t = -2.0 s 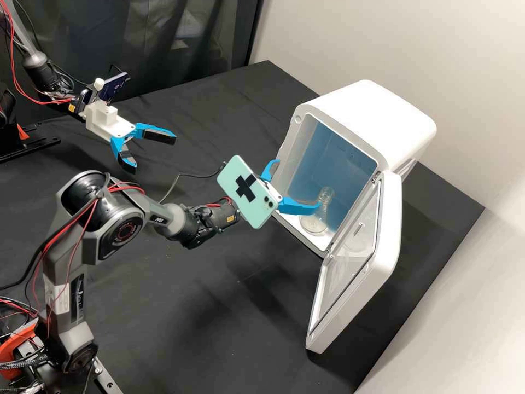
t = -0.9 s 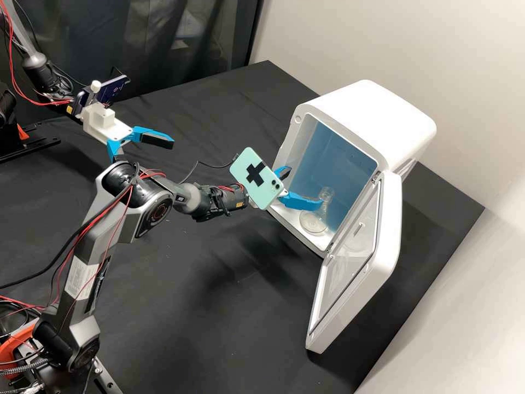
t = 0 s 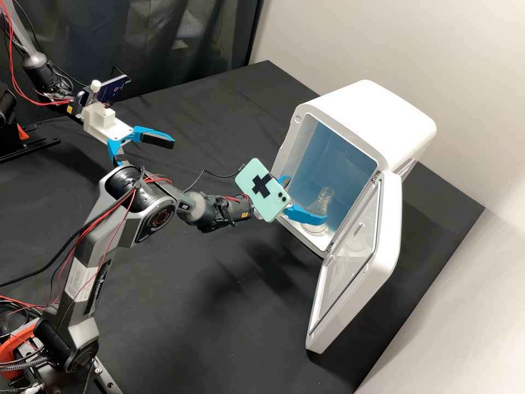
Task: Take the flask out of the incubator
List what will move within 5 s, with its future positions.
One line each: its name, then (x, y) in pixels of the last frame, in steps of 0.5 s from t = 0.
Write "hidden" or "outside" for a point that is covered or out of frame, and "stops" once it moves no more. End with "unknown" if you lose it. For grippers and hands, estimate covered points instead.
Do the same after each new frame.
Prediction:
clear glass conical flask: (317, 212) (317, 212) (317, 212) (317, 211) (317, 211) (317, 211) (317, 212) (317, 212) (315, 208) (313, 205) (312, 202)
robot's right gripper: (303, 210) (304, 205) (306, 204) (316, 197) (316, 206) (311, 208) stops

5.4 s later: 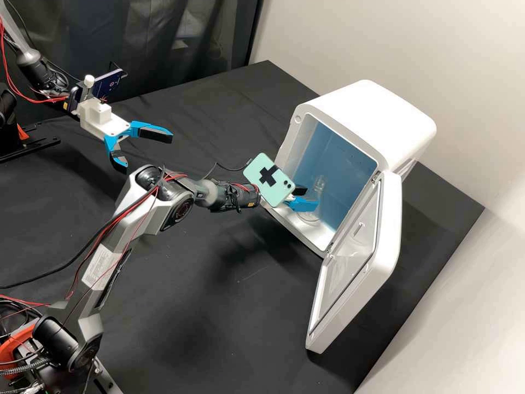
clear glass conical flask: (311, 200) (307, 202) (301, 214) stops
robot's right gripper: (306, 208) (301, 211) (298, 217) (297, 221) (299, 223) (298, 211) (299, 207) (295, 212) (294, 214) (295, 214) (297, 210)

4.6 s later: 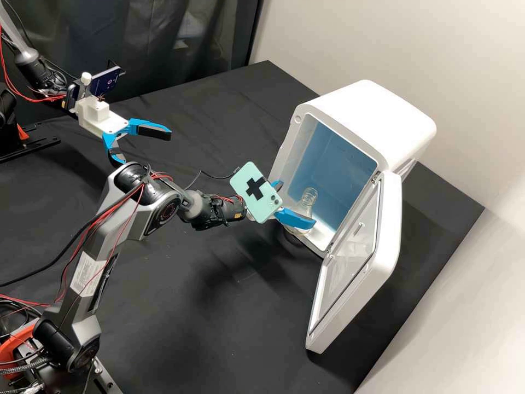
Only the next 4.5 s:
clear glass conical flask: (301, 213) (301, 213) (301, 212) (300, 209) (299, 208) (299, 209) (291, 223) (289, 227) (286, 230) (285, 232)
robot's right gripper: (295, 214) (297, 210) (298, 211) (299, 211) (299, 211) (298, 214) (292, 227) (291, 230) (291, 231) (277, 239)

